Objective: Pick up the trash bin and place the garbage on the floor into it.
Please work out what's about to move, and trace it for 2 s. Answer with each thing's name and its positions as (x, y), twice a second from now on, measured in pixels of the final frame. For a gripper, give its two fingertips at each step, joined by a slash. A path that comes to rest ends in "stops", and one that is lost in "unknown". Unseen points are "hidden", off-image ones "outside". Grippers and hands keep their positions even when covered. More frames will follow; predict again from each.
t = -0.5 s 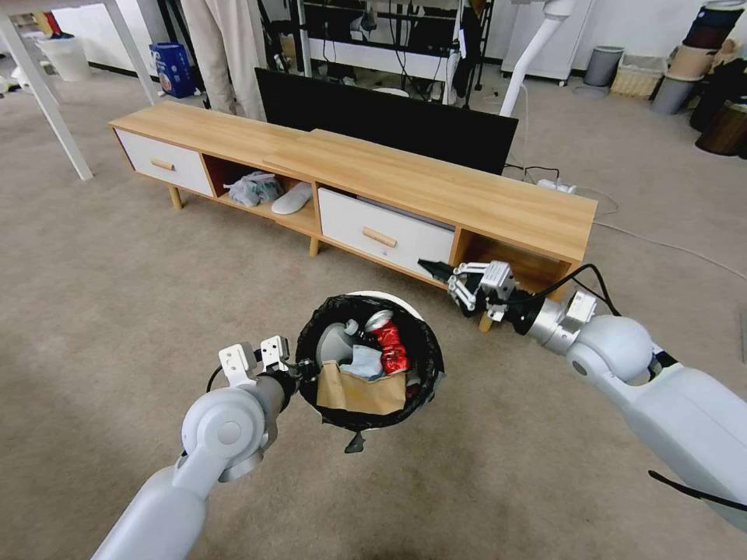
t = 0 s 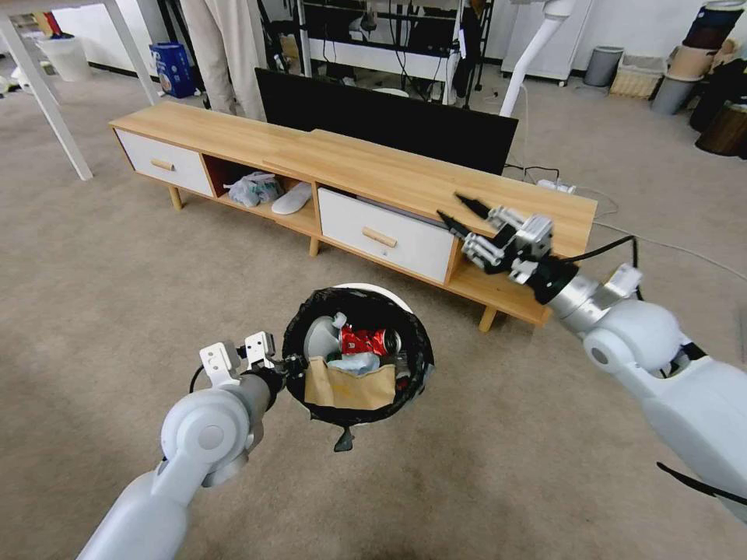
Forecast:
trash bin with black liner: (358, 355) (347, 344) (326, 326) (310, 315) (309, 317)
crushed red can: (370, 342) (359, 330) (339, 313) (324, 304) (323, 305)
robot's left gripper: (302, 356)/(302, 356) (289, 345)/(289, 345) (268, 331)/(269, 331) (251, 322)/(251, 321) (252, 324)/(253, 323)
robot's right gripper: (460, 198)/(443, 216) (543, 145)/(493, 184) (605, 139)/(542, 159) (626, 223)/(565, 225) (634, 275)/(572, 275)

